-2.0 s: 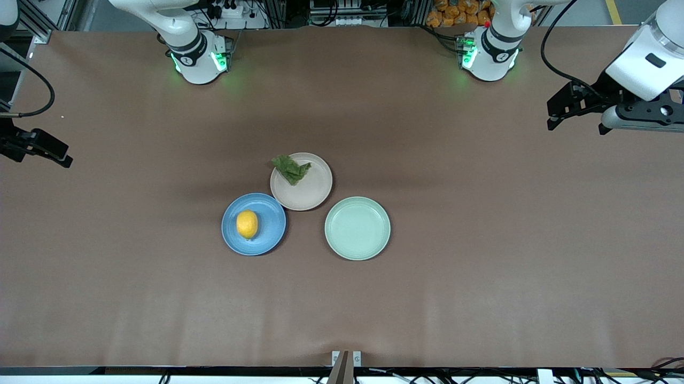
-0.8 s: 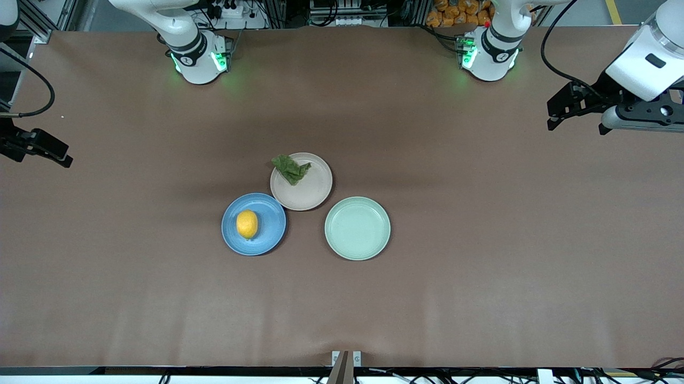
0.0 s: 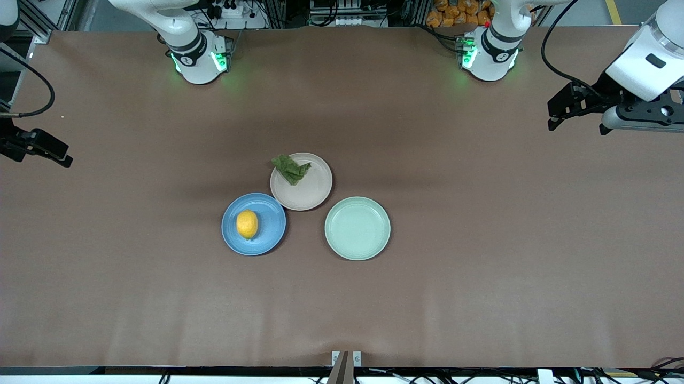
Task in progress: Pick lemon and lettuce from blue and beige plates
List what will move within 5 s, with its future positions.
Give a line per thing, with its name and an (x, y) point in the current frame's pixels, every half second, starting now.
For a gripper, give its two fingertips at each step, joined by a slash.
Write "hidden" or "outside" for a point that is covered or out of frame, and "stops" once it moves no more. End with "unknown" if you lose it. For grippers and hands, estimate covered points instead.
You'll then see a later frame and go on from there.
robot's left gripper: (551, 128)/(599, 131) (552, 128)/(599, 131) (553, 130)/(600, 132) (545, 138)/(589, 137) (504, 153)/(545, 154) (453, 171)/(491, 170) (398, 188)/(432, 183) (369, 193)/(401, 186) (346, 193)/(374, 182) (320, 200)/(340, 181) (308, 200)/(324, 180)
robot's right gripper: (25, 158)/(69, 163) (25, 158)/(69, 163) (25, 158)/(69, 163) (25, 158)/(69, 163) (25, 158)/(69, 163) (28, 156)/(72, 161) (65, 163)/(106, 166) (117, 185)/(151, 186) (153, 199)/(187, 201) (190, 210)/(223, 211) (212, 220)/(243, 220)

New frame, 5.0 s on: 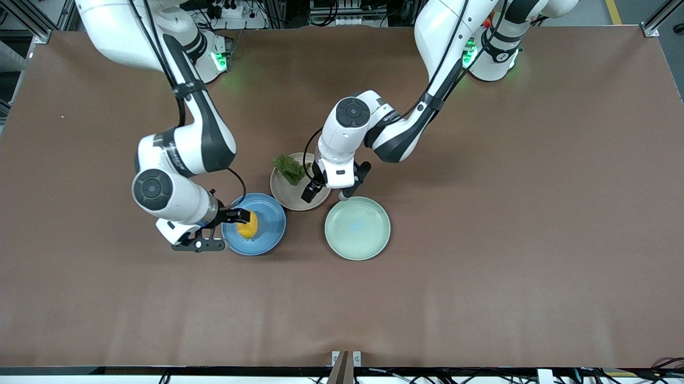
yellow lemon: (247, 224) (247, 224) (247, 224) (247, 224) (247, 224) (244, 224) (240, 225) (221, 225) (180, 224) (155, 223) (151, 221)
robot's left gripper: (308, 200)/(324, 179) (303, 200)/(313, 176) (297, 195)/(306, 171) (292, 190)/(302, 168) (288, 186)/(299, 165) (288, 184)/(298, 163) (289, 184)/(300, 164) (288, 182)/(299, 162) (288, 175)/(294, 166) (289, 171)/(289, 171) (289, 172)/(290, 171)
robot's right gripper: (212, 220)/(243, 220) (221, 223)/(251, 222) (227, 225)/(256, 224) (232, 224)/(260, 223) (234, 226)/(262, 224) (240, 226)/(258, 226) (237, 226)/(255, 225) (214, 226)/(233, 225) (176, 226)/(195, 225) (138, 225)/(158, 224) (142, 223)/(161, 222)

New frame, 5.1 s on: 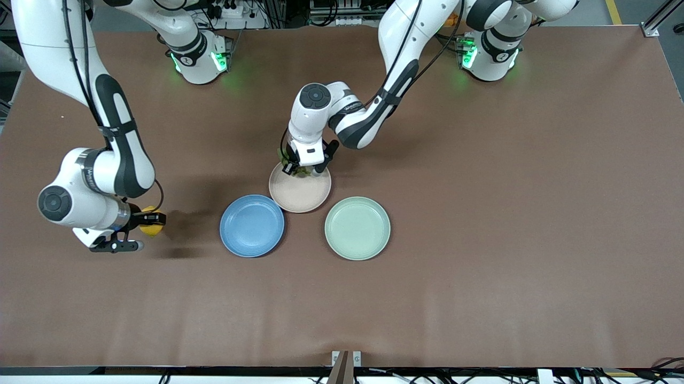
green lettuce leaf: (296, 164) (307, 167) (321, 169) (338, 173) (355, 176) (371, 172) (394, 177) (425, 182) (456, 188) (471, 190) (485, 191)
robot's left gripper: (292, 172)/(292, 171) (305, 176)/(306, 176) (322, 184)/(322, 183) (337, 186)/(337, 185) (352, 188)/(352, 187) (365, 181)/(366, 180) (390, 187)/(391, 186) (421, 194)/(421, 193) (454, 200)/(455, 200) (474, 205)/(474, 204) (491, 207)/(491, 206)
robot's right gripper: (144, 223)/(162, 222) (149, 223)/(167, 222) (150, 223)/(168, 223) (144, 223)/(172, 222) (141, 223)/(169, 222) (132, 223)/(162, 221) (121, 219)/(152, 216) (112, 216)/(144, 213) (106, 209)/(139, 205) (103, 197)/(135, 193) (102, 185)/(135, 180)

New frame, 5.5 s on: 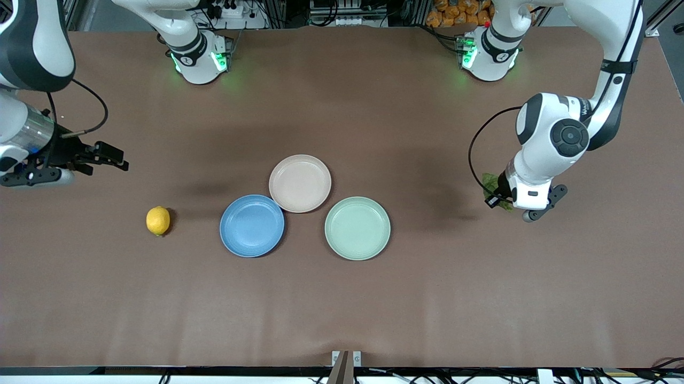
green lettuce leaf: (499, 192) (509, 202) (519, 213) (527, 221) (529, 222) (516, 228) (503, 235) (492, 240) stops
robot's left gripper: (492, 202)/(493, 202) (511, 212)/(512, 211) (510, 223)/(511, 222) (512, 229)/(513, 229) (515, 228)/(517, 228) (506, 224)/(528, 222) (506, 214)/(539, 211) (506, 198)/(539, 194) (510, 193)/(544, 189) (517, 189)/(551, 185) (525, 180)/(562, 175)
robot's right gripper: (94, 172)/(126, 167) (79, 167)/(115, 162) (42, 163)/(84, 158) (19, 150)/(64, 148) (10, 146)/(57, 146) (15, 151)/(64, 150) (32, 146)/(77, 145) stops

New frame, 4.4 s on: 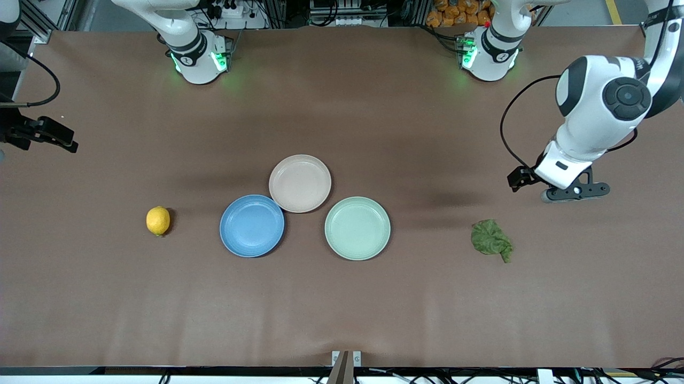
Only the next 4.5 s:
robot's left gripper: (515, 190)/(549, 186) (524, 181)/(561, 177) (532, 168)/(572, 163) (545, 148)/(588, 144) (555, 136)/(600, 132) (568, 130)/(615, 127) (569, 125)/(617, 122) (566, 120)/(616, 122) stops

